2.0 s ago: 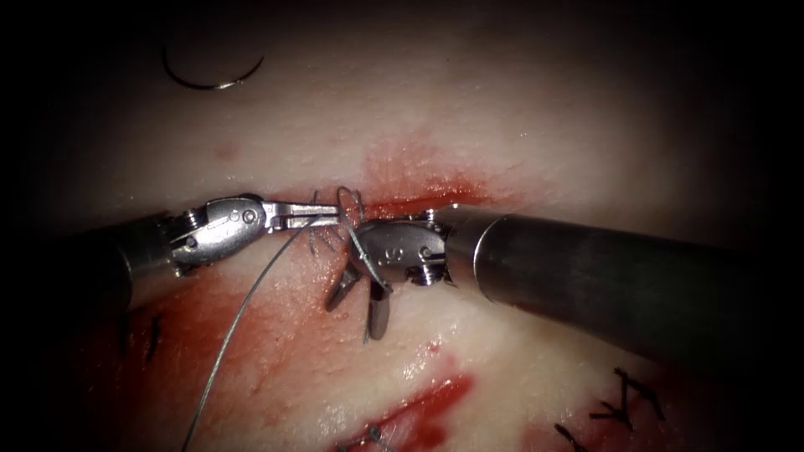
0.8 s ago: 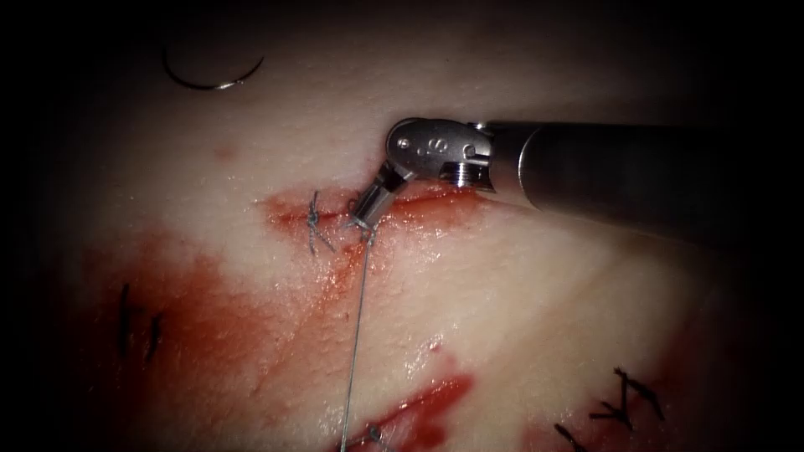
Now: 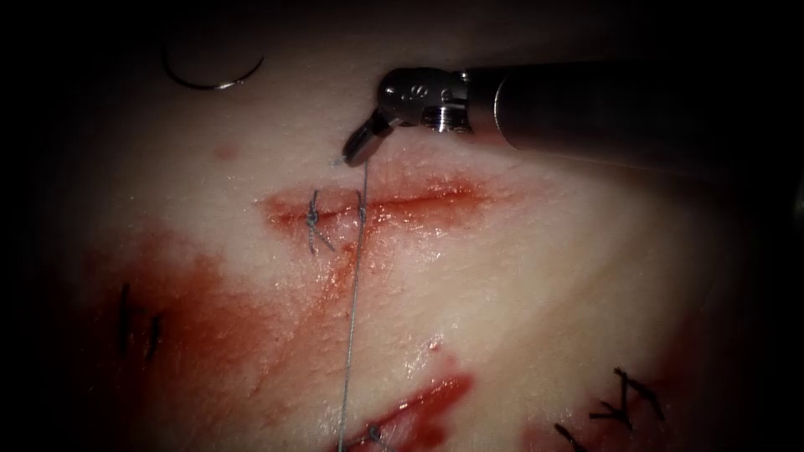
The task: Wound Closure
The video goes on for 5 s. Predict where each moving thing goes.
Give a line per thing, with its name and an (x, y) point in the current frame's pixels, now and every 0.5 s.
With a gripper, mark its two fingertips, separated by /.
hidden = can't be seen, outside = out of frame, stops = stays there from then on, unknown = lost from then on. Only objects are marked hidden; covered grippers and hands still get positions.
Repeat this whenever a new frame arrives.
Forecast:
blue-green suture thread: (353, 301) (352, 299) (347, 291) (334, 301) (288, 297) (239, 229) (239, 211) (251, 226) (277, 249) (331, 265) (340, 270)
short suture tail: (356, 164) (353, 158) (378, 151) (381, 148) (384, 145) (382, 144) (381, 144) (380, 146) (380, 149) stops
left gripper: outside outside outside (373, 368)/(372, 386) (382, 249)/(380, 266) (359, 141)/(356, 157) (333, 117)/(330, 132) (325, 150)/(323, 164) (335, 193)/(333, 206) (386, 213)/(385, 224) (392, 220)/(391, 232)
right gripper: (343, 157)/(352, 164) (339, 151)/(347, 158) (320, 109)/(342, 159) (357, 121)/(371, 172) (298, 196)/(305, 215) (269, 252)/(274, 265) (275, 221)/(277, 235) (301, 176)/(310, 214) (331, 138)/(343, 196) (356, 139)/(352, 177) (382, 144)/(368, 160)

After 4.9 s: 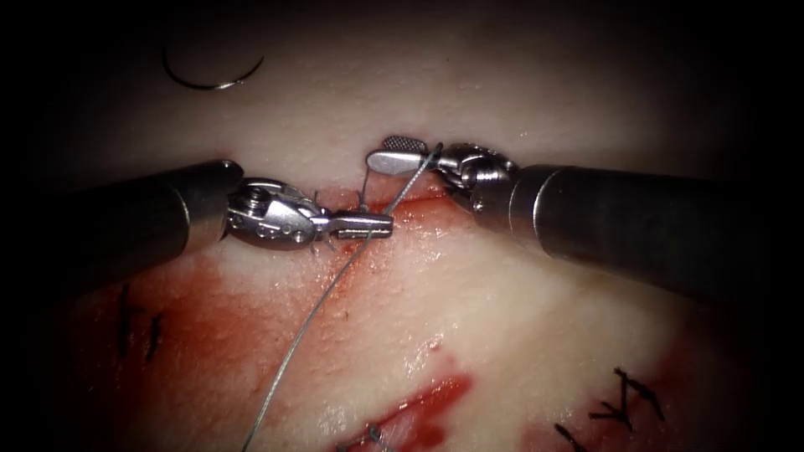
blue-green suture thread: (339, 270) (341, 272) (341, 275) (330, 271) (308, 258) (286, 245) (257, 237) (246, 217) (261, 195) (271, 195) (277, 196)
short suture tail: (379, 153) (379, 156) (372, 156) (361, 156) (362, 160) (363, 163) (367, 193) (369, 221) (369, 241) (369, 254) (372, 263)
left gripper: (392, 220)/(391, 232) (394, 221)/(393, 233) (396, 222)/(395, 235) (385, 217)/(384, 230) (357, 201)/(356, 213) (328, 185)/(328, 197) (304, 101)/(304, 114) (290, 51)/(290, 64) outside outside outside
right gripper: (382, 143)/(368, 159) (381, 149)/(367, 163) (368, 149)/(354, 160) (348, 143)/(335, 152) (346, 147)/(338, 156) (344, 151)/(340, 159) (356, 184)/(353, 194) (363, 214)/(361, 225) (364, 237)/(361, 247) (365, 252)/(362, 262) (369, 264)/(366, 274)

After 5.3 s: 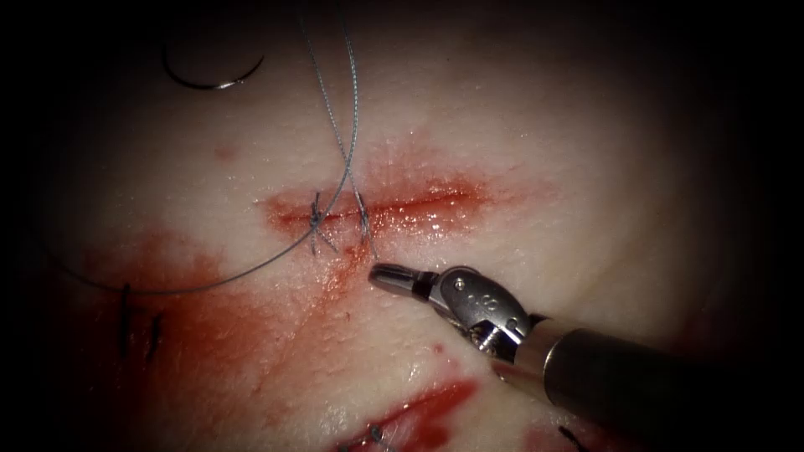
blue-green suture thread: (279, 197) (266, 201) (239, 188) (212, 175) (201, 169) (201, 169) (202, 172) (202, 172) (199, 169) (176, 163) (271, 237)
short suture tail: (377, 265) (377, 267) (382, 267) (386, 266) (388, 266) (385, 266) (385, 266) (391, 264) (401, 260) (408, 264) (405, 255)
left gripper: outside outside outside (264, 0)/(269, 0) (265, 0)/(270, 0) (267, 0)/(272, 0) (274, 0)/(279, 0) (279, 0)/(284, 0) (279, 0)/(284, 0) (288, 0)/(293, 0) (358, 118)/(365, 129)
right gripper: (373, 267)/(369, 277) (372, 295)/(364, 324) (369, 249)/(357, 286) (367, 203)/(350, 248) (350, 175)/(330, 221) (327, 165)/(309, 213) (312, 162)/(294, 211) (304, 159)/(287, 210) (299, 157)/(283, 207) (291, 159)/(286, 171) (398, 127)/(387, 158)

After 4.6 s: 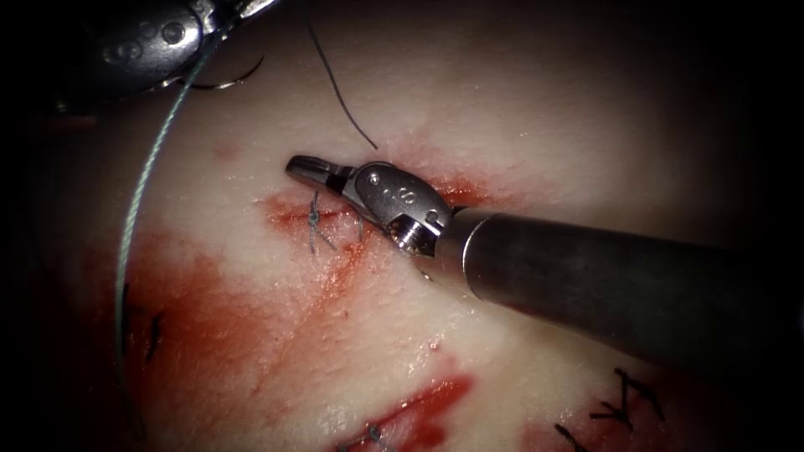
blue-green suture thread: (176, 163) (295, 255) (439, 353) (501, 387) stops
short suture tail: (408, 264) (404, 253) (402, 247) (402, 247) (402, 247) (402, 247) (397, 246) (389, 243) (381, 240) (366, 244) (362, 250)
left gripper: (288, 0)/(293, 0) (376, 148)/(383, 162) (463, 354)/(467, 364) (445, 381)/(440, 450) (410, 285)/(411, 380) (422, 235)/(431, 302) (423, 225)/(433, 272) (408, 225)/(415, 255) (394, 226)/(397, 239) (378, 231)/(378, 243) (375, 239)/(375, 250)
right gripper: (291, 159)/(286, 171) (425, 119)/(412, 154) (517, 89)/(500, 139) (514, 90)/(497, 139) (506, 101)/(487, 149) (501, 107)/(481, 157) (486, 110)/(467, 163) (465, 114)/(449, 171) (444, 118)/(432, 179) (395, 166)/(398, 226) (344, 192)/(357, 250)

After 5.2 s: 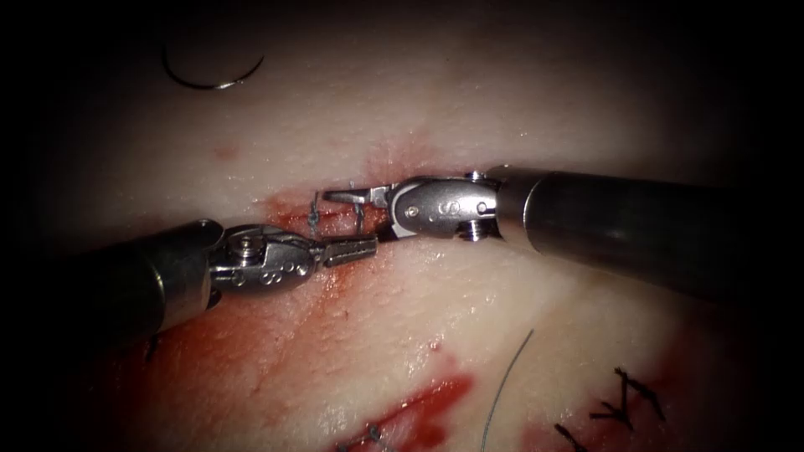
short suture tail: (362, 251) (362, 254) (372, 265) (300, 243) (227, 221) (168, 204) (154, 208) (141, 211) stops
left gripper: (376, 241)/(376, 252) (376, 244)/(376, 255) (388, 257)/(388, 267) (319, 240)/(319, 250) (250, 223)/(250, 233) (190, 208)/(191, 227) (161, 203)/(168, 260) (130, 209)/(140, 281) (140, 186)/(151, 241) (203, 106)/(214, 137) (237, 57)/(249, 84)
right gripper: (324, 195)/(339, 251) (290, 210)/(310, 261) (286, 232)/(299, 260) (335, 206)/(342, 248) (384, 179)/(384, 236) (423, 160)/(418, 227) (420, 166)/(416, 233) (420, 170)/(416, 237) (420, 173)/(417, 241) stops

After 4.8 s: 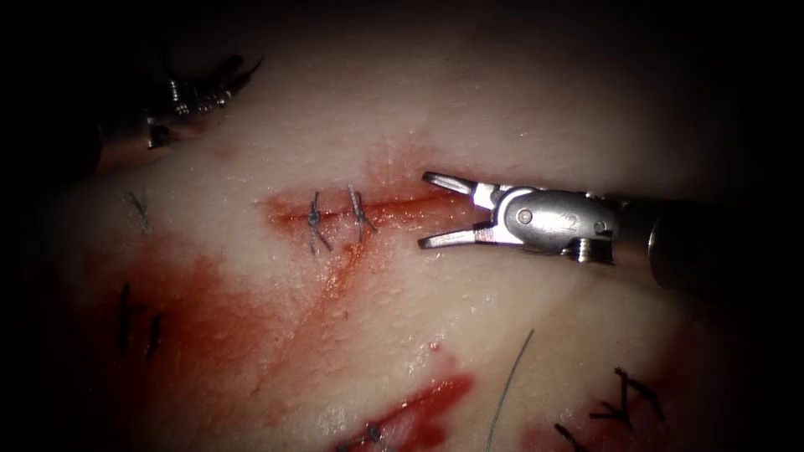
curved suture needle: (211, 77) (211, 77) (212, 78) (212, 79) (234, 91) (295, 129) (359, 171) (400, 204) (414, 218) (425, 226) (422, 213)
left gripper: (240, 58)/(251, 74) (232, 56)/(245, 99) (236, 60)/(246, 92) (239, 75)/(245, 88) (260, 92)/(265, 106) (320, 143)/(323, 157) (384, 199)/(385, 212) (423, 236)/(423, 249) (437, 256)/(437, 267) (443, 264)/(444, 288) (430, 242)/(435, 306)
right gripper: (423, 176)/(420, 244) (420, 177)/(416, 245) (416, 179)/(413, 247) (416, 180)/(411, 247) (446, 170)/(441, 236) (486, 143)/(485, 198) (501, 120)/(505, 162) (425, 133)/(436, 165) (397, 155)/(414, 183) (379, 174)/(397, 194) (394, 175)/(401, 185)

